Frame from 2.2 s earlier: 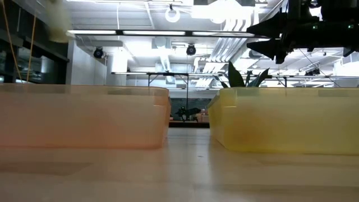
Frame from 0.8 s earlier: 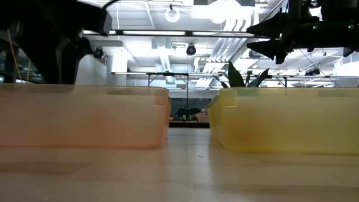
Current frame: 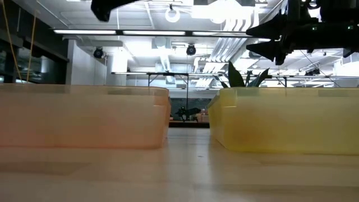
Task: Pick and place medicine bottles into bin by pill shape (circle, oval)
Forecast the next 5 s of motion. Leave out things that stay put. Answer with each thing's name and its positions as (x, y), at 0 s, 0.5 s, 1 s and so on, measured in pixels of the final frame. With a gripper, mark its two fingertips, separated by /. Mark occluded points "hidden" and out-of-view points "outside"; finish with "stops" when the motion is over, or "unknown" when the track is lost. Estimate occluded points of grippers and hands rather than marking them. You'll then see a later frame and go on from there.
robot's left gripper: outside (142, 1)/outside (142, 2)/outside (141, 9)/outside (141, 13)/(140, 2) stops
robot's right gripper: (246, 32)/(246, 46) (246, 30)/(246, 45) outside/(249, 13) outside outside outside outside outside outside outside outside

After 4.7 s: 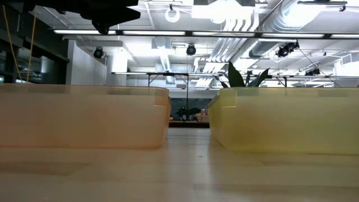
robot's right gripper: outside outside outside (305, 74)/(297, 69) (297, 97)/(297, 97) (297, 104)/(301, 104) (299, 103)/(304, 103) (269, 16)/(275, 37) outside outside outside

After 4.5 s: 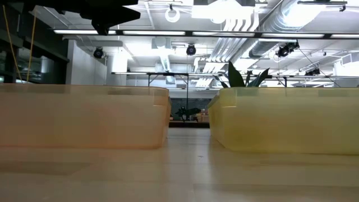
clear bluish medicine bottle: hidden hidden hidden hidden (290, 34) (172, 39) (139, 55) hidden hidden hidden hidden
robot's left gripper: (142, 15)/(142, 3) (142, 15)/(142, 3) (142, 15)/(142, 3) (142, 15)/(142, 3) outside outside outside outside outside outside outside
robot's right gripper: outside outside outside outside outside (171, 15)/(174, 20) (151, 66)/(154, 69) (143, 86)/(148, 88) (142, 81)/(151, 83) (193, 76)/(198, 66) (221, 31)/(217, 48)

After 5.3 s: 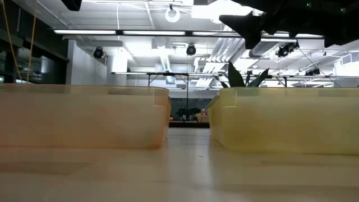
robot's left gripper: outside (120, 7)/outside outside outside outside outside outside outside outside outside outside
robot's right gripper: outside/(221, 16) outside/(219, 19) (226, 1)/(219, 20) (225, 6)/(219, 23) (223, 12)/(219, 28) (223, 12)/(219, 29) stops

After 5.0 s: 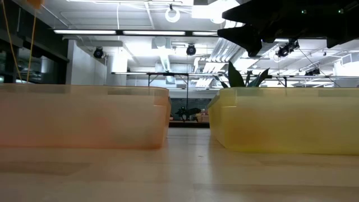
robot's left gripper: outside (83, 41)/(75, 34) (95, 91)/(90, 89) (96, 101)/(89, 100) (110, 42)/(96, 28) outside outside (111, 3)/outside (107, 3)/outside (85, 15)/(76, 3) (87, 22)/(81, 14)

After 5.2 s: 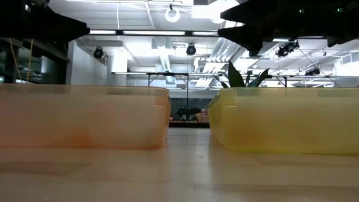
pale yellow medicine bottle: hidden hidden hidden hidden hidden hidden hidden (211, 61) (169, 68) (149, 93) hidden
robot's left gripper: (90, 29)/(87, 25) (89, 20)/(88, 18) (89, 20)/(88, 18) (89, 20)/(89, 18) (89, 20)/(88, 18) (89, 24)/(89, 23) stops
robot's right gripper: (221, 15)/(219, 31) (217, 54)/(227, 58) (267, 93)/(285, 92) (263, 108)/(281, 108) (264, 114)/(282, 115) (266, 114)/(279, 115) (258, 101)/(265, 101) (220, 50)/(225, 53) (169, 42)/(171, 48) (144, 80)/(146, 82) (149, 87)/(153, 90)

